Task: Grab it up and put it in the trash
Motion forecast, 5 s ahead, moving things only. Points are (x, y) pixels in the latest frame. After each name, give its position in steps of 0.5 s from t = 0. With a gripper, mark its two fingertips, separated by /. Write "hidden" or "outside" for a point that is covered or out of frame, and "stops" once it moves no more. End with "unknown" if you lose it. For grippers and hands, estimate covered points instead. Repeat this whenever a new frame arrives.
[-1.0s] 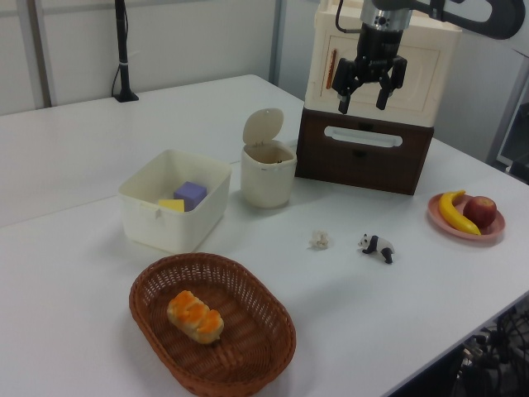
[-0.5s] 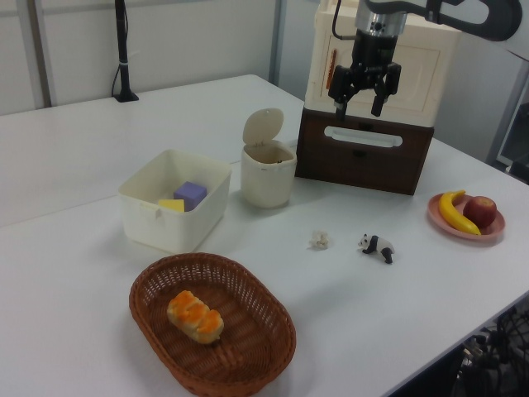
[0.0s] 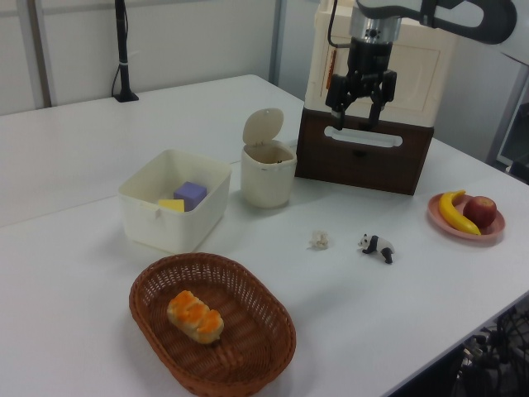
crumpled white paper ball: (320, 240) (320, 240) (320, 240) (320, 240) (320, 240) (320, 240) (320, 240) (319, 239) (315, 223) (304, 164) (289, 132)
gripper: (372, 124)/(339, 129) (334, 148)/(300, 153) (331, 173)/(298, 178) (334, 198)/(302, 204) (331, 216)/(299, 222) (331, 226)/(300, 233) (334, 232)/(304, 241) (322, 239)/(311, 243) (316, 228)/(310, 230) (304, 164)/(298, 165) (288, 130)/(282, 130)

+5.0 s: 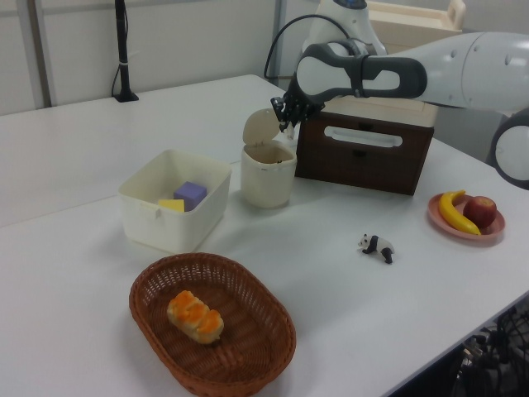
crumpled white paper ball: (289, 131) (279, 134) (279, 139) hidden hidden hidden hidden hidden hidden hidden hidden
gripper: (288, 130)/(283, 130) (280, 131)/(274, 131) (279, 136)/(273, 137) (293, 131)/(267, 136) (295, 126)/(265, 131) (311, 117)/(278, 122) (334, 113)/(299, 117) (354, 127)/(321, 133) (363, 122)/(330, 127) stops

